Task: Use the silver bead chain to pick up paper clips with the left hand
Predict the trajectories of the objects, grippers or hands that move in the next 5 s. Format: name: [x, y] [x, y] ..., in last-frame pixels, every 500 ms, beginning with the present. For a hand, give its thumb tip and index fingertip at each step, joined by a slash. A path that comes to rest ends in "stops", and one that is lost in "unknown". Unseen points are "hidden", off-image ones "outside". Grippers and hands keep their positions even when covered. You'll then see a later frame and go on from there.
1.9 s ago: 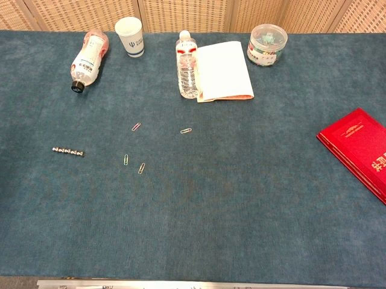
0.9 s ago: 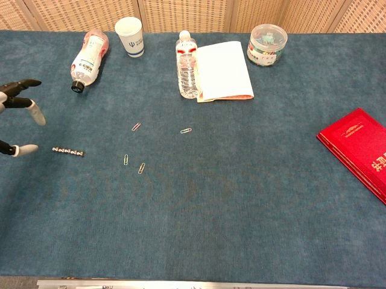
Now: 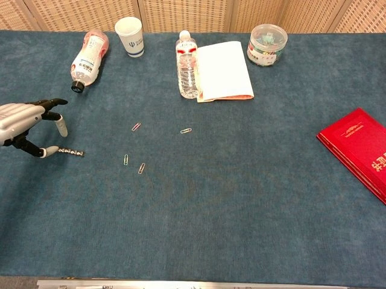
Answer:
left robot hand: [58, 148]/[65, 135] [63, 151]/[68, 142] [63, 152]/[66, 145] [63, 154]/[66, 146] [64, 153]/[67, 146] [64, 151]/[67, 147] [64, 152]/[67, 147] [65, 154]/[69, 146] [65, 156]/[70, 145] stops

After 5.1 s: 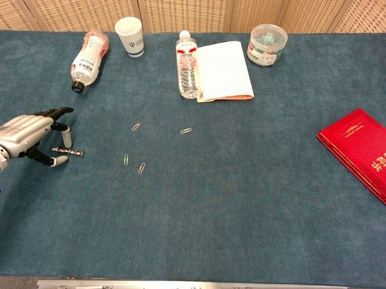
silver bead chain: [68, 151] [68, 151] [68, 151] [69, 151] [68, 150] [68, 144] [85, 144] [100, 147] [107, 150] [114, 151] [116, 153]
left robot hand: [67, 157]/[69, 147] [65, 156]/[66, 146] [66, 155]/[64, 148] [66, 154]/[65, 148] [65, 152]/[63, 146] [65, 147]/[63, 140] [82, 146]/[80, 140] [100, 149]/[97, 143] [107, 152]/[106, 146] [113, 153]/[112, 147] [117, 155]/[115, 149]

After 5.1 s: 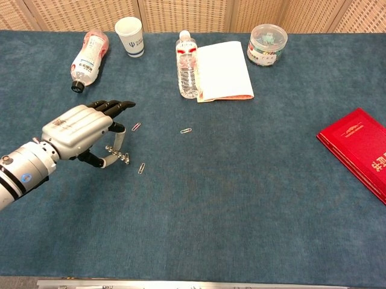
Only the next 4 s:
silver bead chain: [117, 154] [125, 157] [132, 161] [136, 165] [132, 163] [102, 151] [80, 156] [65, 170] [63, 173]
green paper clip: [127, 158] [133, 160] [137, 163] [141, 166] [139, 163] [110, 151] [90, 160] [81, 167] [79, 169]
orange paper clip: [142, 169] [142, 169] [142, 169] [142, 169] [138, 165] [110, 153] [89, 162] [81, 170] [80, 171]
left robot hand: [118, 156]/[116, 150] [126, 159]/[124, 154] [134, 164]/[131, 159] [138, 168]/[136, 162] [134, 165]/[132, 160] [104, 153]/[100, 148] [81, 156]/[77, 152] [63, 152]/[72, 120] outside

